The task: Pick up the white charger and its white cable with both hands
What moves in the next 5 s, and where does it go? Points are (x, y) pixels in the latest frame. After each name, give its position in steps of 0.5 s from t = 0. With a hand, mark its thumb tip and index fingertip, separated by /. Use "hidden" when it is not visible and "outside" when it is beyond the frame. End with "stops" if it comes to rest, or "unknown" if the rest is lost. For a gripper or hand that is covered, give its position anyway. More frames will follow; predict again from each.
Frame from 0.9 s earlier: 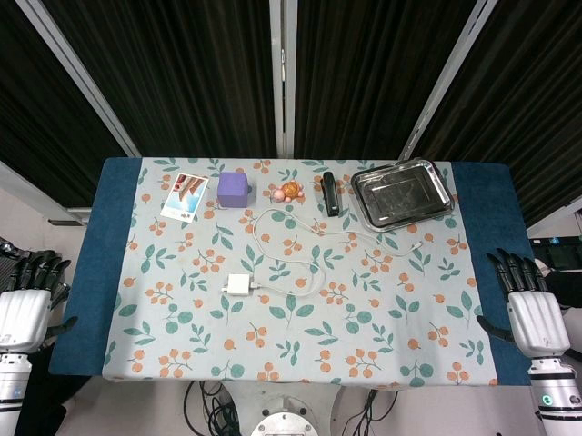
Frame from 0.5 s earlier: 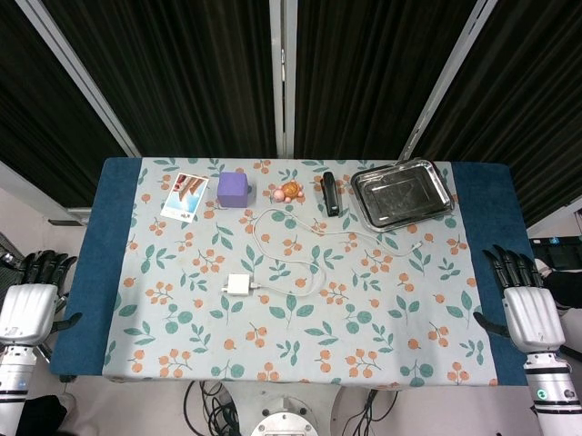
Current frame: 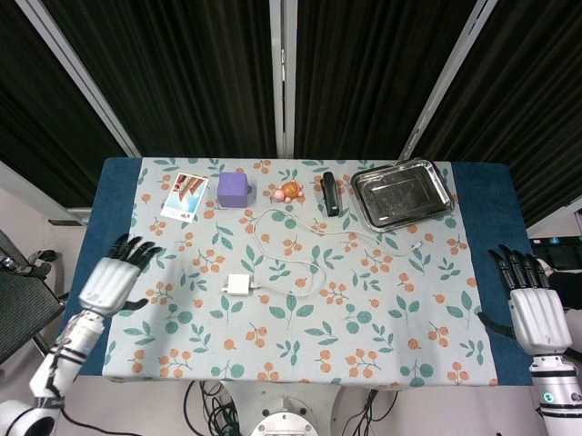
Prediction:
white charger: (238, 284) (238, 284) (238, 280) (237, 280) (237, 279) (238, 272) (245, 259) (259, 246) (271, 250) stops
white cable: (315, 250) (315, 250) (314, 252) (314, 253) (314, 253) (315, 249) (317, 244) (321, 238) stops
left robot hand: (147, 301)/(162, 248) (228, 304)/(255, 259) (233, 294)/(260, 250) (229, 292)/(250, 258) (232, 291)/(249, 266) (235, 285)/(248, 261) (243, 273)/(251, 246) (259, 260)/(263, 232) (272, 264)/(276, 237) stops
right robot hand: (478, 313)/(488, 251) (484, 318)/(497, 256) (489, 321)/(504, 259) (490, 322)/(504, 259) (491, 322)/(505, 259) (476, 319)/(487, 256) (409, 301)/(407, 242) (327, 271)/(324, 233) (300, 258)/(300, 240) (293, 257)/(294, 243) (290, 256)/(291, 246)

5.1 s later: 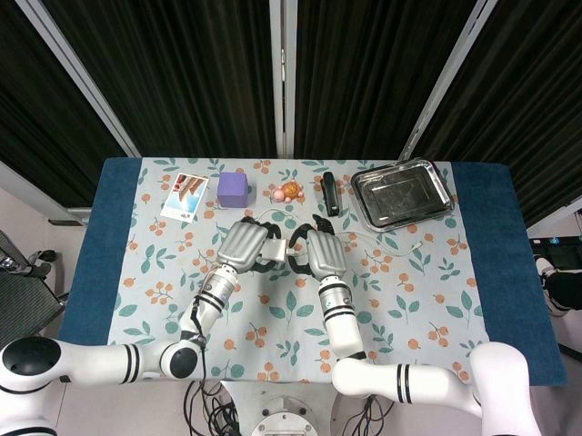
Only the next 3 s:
white charger: (274, 250) (275, 251) (274, 250) (250, 248) (220, 253) (215, 260) (215, 260)
left robot hand: (275, 263)/(279, 236) (276, 264)/(280, 237) (275, 263)/(279, 236) (251, 261)/(255, 235) (222, 266)/(226, 237) (199, 268)/(204, 225) (135, 253)/(131, 206)
right robot hand: (290, 256)/(291, 246) (289, 256)/(289, 247) (289, 256)/(290, 247) (300, 255)/(300, 246) (307, 272)/(305, 255) (326, 294)/(321, 239) (387, 262)/(387, 203)

